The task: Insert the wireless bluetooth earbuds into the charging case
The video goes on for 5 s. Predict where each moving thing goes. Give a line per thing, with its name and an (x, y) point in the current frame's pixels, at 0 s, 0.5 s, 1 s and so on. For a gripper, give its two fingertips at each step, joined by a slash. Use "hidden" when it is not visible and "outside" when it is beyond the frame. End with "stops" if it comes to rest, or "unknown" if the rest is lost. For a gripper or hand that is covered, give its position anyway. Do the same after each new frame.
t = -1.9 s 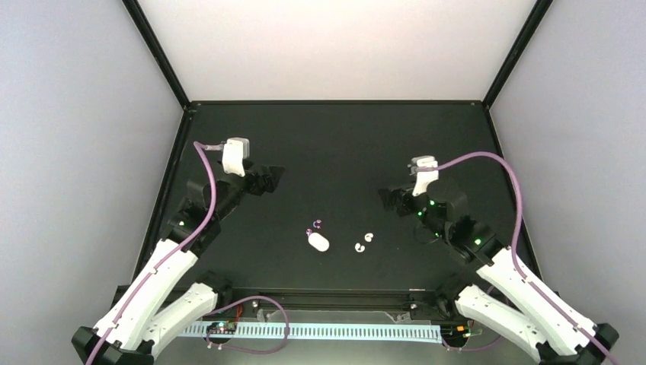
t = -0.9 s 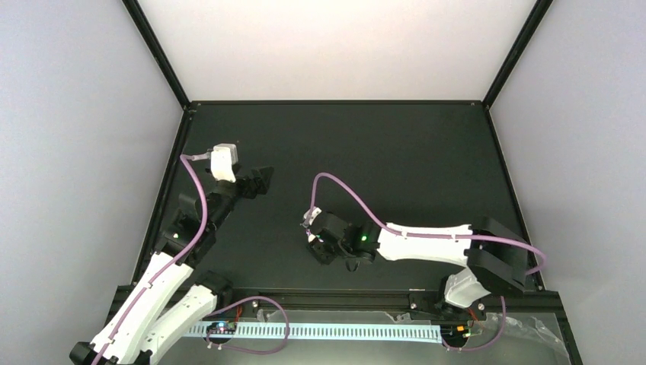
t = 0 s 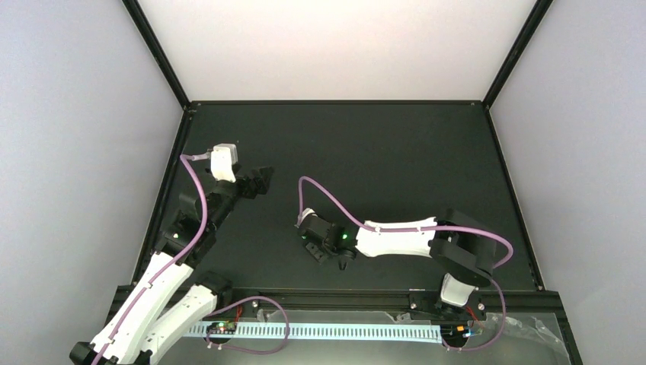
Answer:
white earbud charging case: hidden hidden hidden (345, 214) (351, 208) (357, 203) (356, 202) (357, 201) hidden hidden hidden
left gripper: (274, 167)/(273, 171) (274, 167)/(273, 171) (274, 167)/(273, 171) (283, 174)/(284, 178) (303, 183)/(310, 196) (324, 190)/(337, 212) (338, 193)/(347, 210) (349, 195)/(354, 209) (332, 195)/(337, 202) (314, 193)/(316, 196) (302, 193)/(303, 196)
right gripper: (312, 248)/(324, 237) (313, 247)/(323, 237) (320, 245)/(330, 235) (340, 229)/(350, 218) (350, 219)/(361, 208) (354, 212)/(366, 203) (353, 211)/(365, 202) (354, 210)/(366, 201) (369, 207)/(381, 198) (373, 207)/(384, 202) (368, 212)/(381, 208)

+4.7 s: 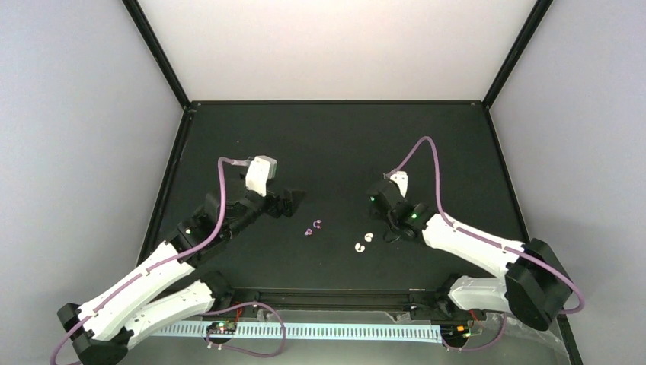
right gripper: (370, 209)/(383, 205) (366, 214)/(379, 211) (367, 217)/(378, 207) (369, 219)/(378, 205) (362, 217)/(370, 202) (358, 207)/(368, 199) (355, 200)/(367, 197) (350, 210)/(362, 206) (350, 218)/(359, 209) (345, 219)/(355, 209) (339, 219)/(350, 209)

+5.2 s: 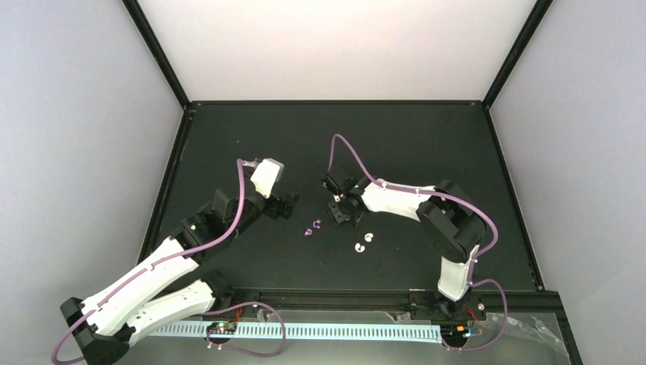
white earbud charging case: hidden (345, 214) hidden hidden hidden (346, 202) (350, 203) stops
left gripper: (299, 195)/(299, 198) (299, 195)/(299, 198) (299, 195)/(299, 198) (299, 195)/(299, 198) (299, 195)/(299, 198) (299, 188)/(301, 191) (316, 187)/(331, 212) (334, 191)/(345, 207) (346, 196)/(352, 206) stops
right gripper: (336, 219)/(348, 210) (340, 218)/(351, 209) (341, 217)/(353, 209) (340, 217)/(351, 209) (340, 217)/(351, 209) (344, 211)/(355, 202) (348, 213)/(359, 203) stops

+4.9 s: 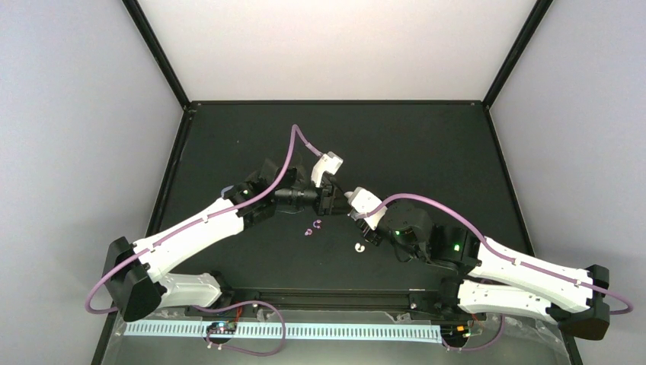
white earbud charging case: (352, 202) (354, 201) (355, 199) (330, 189) (307, 196) (311, 209) (312, 215) (312, 215) (314, 213) (317, 210) (321, 209)
left gripper: (348, 199)/(355, 208) (349, 199)/(355, 206) (350, 197)/(356, 205) (325, 186)/(333, 197) (301, 192)/(308, 205) (305, 203)/(311, 218) (306, 207)/(311, 223) (306, 208)/(311, 224) (308, 206)/(313, 222) (311, 203)/(316, 219) (314, 201)/(319, 217)
right gripper: (349, 213)/(360, 203) (349, 214)/(361, 202) (348, 221)/(369, 197) (350, 226)/(375, 192) (346, 227)/(366, 187) (329, 224)/(342, 186) (316, 228)/(323, 202) (314, 225)/(318, 208) (316, 221)/(320, 209) (319, 219)/(324, 207) (324, 217)/(332, 196)

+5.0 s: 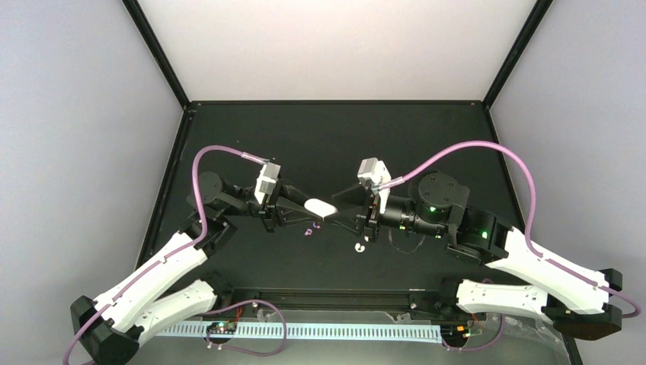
left gripper: (314, 201)/(319, 217) (314, 201)/(319, 217) (315, 200)/(320, 216) (314, 200)/(321, 216) (313, 205)/(319, 221) (311, 211)/(318, 226) stops
right gripper: (324, 218)/(332, 197) (324, 211)/(334, 191) (334, 205)/(347, 184) (348, 205)/(366, 179) (351, 208)/(375, 192) (361, 244)/(370, 230) (354, 258)/(359, 244) (351, 255)/(357, 242) (358, 254)/(363, 242) (357, 254)/(363, 243) (353, 251)/(361, 242)

